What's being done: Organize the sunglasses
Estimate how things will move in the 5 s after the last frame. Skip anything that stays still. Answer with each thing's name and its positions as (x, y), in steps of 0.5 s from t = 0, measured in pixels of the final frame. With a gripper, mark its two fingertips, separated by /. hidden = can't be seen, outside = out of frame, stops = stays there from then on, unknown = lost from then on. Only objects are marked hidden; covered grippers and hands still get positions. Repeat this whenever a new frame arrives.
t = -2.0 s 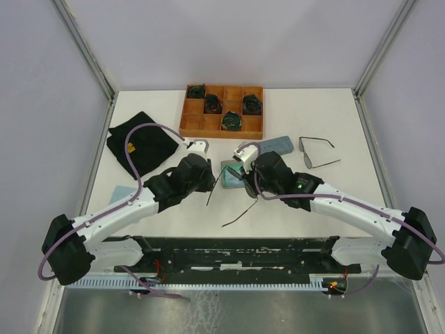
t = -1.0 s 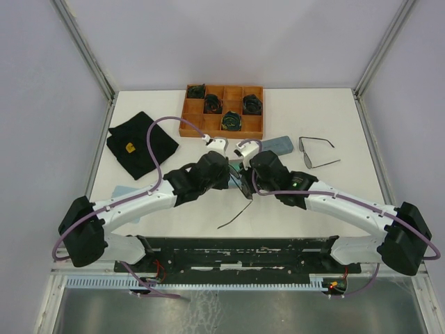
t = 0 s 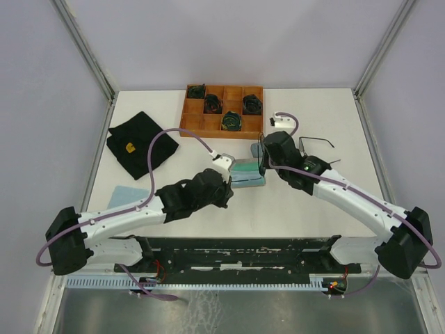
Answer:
dark aviator sunglasses: (259, 159) (255, 167) (255, 174) (260, 173) (277, 167) (285, 170) (287, 176) (287, 178) (287, 178) (287, 179) (287, 182)
robot's left gripper: (232, 192)/(232, 192) (240, 178)/(240, 178) (244, 172)/(244, 172) (243, 170)/(245, 171) (225, 155)/(233, 159) (229, 139)/(240, 149) (237, 148)/(246, 162) (240, 154)/(247, 165) (242, 161)/(245, 166) (243, 162)/(244, 165) (230, 165)/(232, 166)
robot's right gripper: (266, 153)/(266, 153) (259, 163)/(259, 163) (254, 168)/(254, 168) (258, 168)/(258, 168) (282, 164)/(282, 164) (292, 174)/(292, 174) (292, 176)/(292, 176) (291, 177)/(291, 177) (291, 177)/(291, 177) (291, 178)/(291, 178) (291, 181)/(291, 181)

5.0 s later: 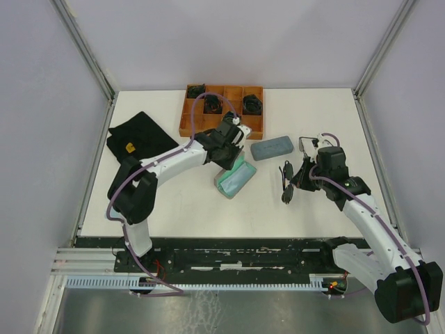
dark aviator sunglasses: (287, 182) (287, 182) (279, 181) (271, 180) (259, 179) (244, 175) (240, 178) (238, 178) stops
robot's left gripper: (229, 165)/(232, 167) (223, 167)/(230, 169) (219, 171)/(232, 173) (220, 179)/(234, 182) (224, 181)/(237, 184) (216, 165)/(228, 166) (212, 162)/(225, 163) (212, 160)/(226, 161) (214, 164)/(228, 165) (215, 167)/(229, 168) (216, 167)/(231, 169)
robot's right gripper: (291, 181)/(291, 181) (291, 180)/(291, 180) (286, 177)/(286, 177) (276, 179)/(276, 179) (264, 178)/(264, 178) (248, 174)/(248, 174) (244, 175)/(244, 175) (242, 177)/(242, 177) (240, 178)/(240, 178) (239, 177)/(242, 179) (247, 172)/(254, 173)

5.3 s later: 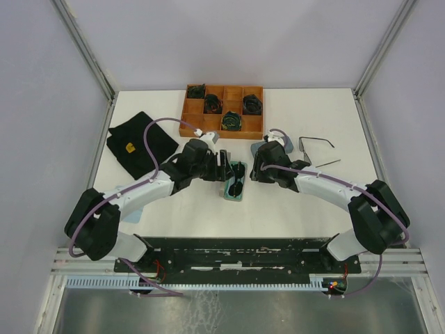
robot's left gripper: (220, 173)/(234, 174) (226, 180)/(239, 182) (226, 181)/(239, 183) (225, 181)/(238, 183) (226, 181)/(238, 183) (226, 181)/(238, 183) (226, 182)/(237, 183) (218, 177)/(232, 178) (215, 179)/(229, 179) stops
robot's right gripper: (251, 175)/(259, 176) (250, 178)/(258, 178) (244, 177)/(251, 177) (245, 180)/(250, 179) (243, 180)/(249, 180) stops

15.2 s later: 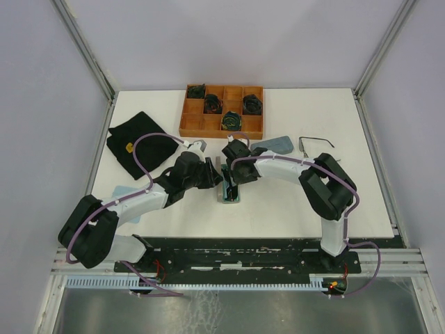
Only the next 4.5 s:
robot's left gripper: (217, 179)/(221, 178) (217, 179)/(221, 178) (217, 178)/(221, 178) (214, 180)/(222, 180) (213, 181)/(220, 180) (213, 179)/(222, 178) (215, 179)/(220, 179) (219, 179)/(224, 179) (223, 184)/(231, 184) (217, 177)/(228, 176)
robot's right gripper: (236, 184)/(246, 181) (236, 183)/(246, 180) (234, 183)/(245, 179) (243, 183)/(249, 182) (242, 181)/(243, 181) (238, 181)/(238, 181) (238, 181)/(238, 181) (237, 181)/(238, 181) (237, 180)/(238, 181) (249, 181)/(255, 181)

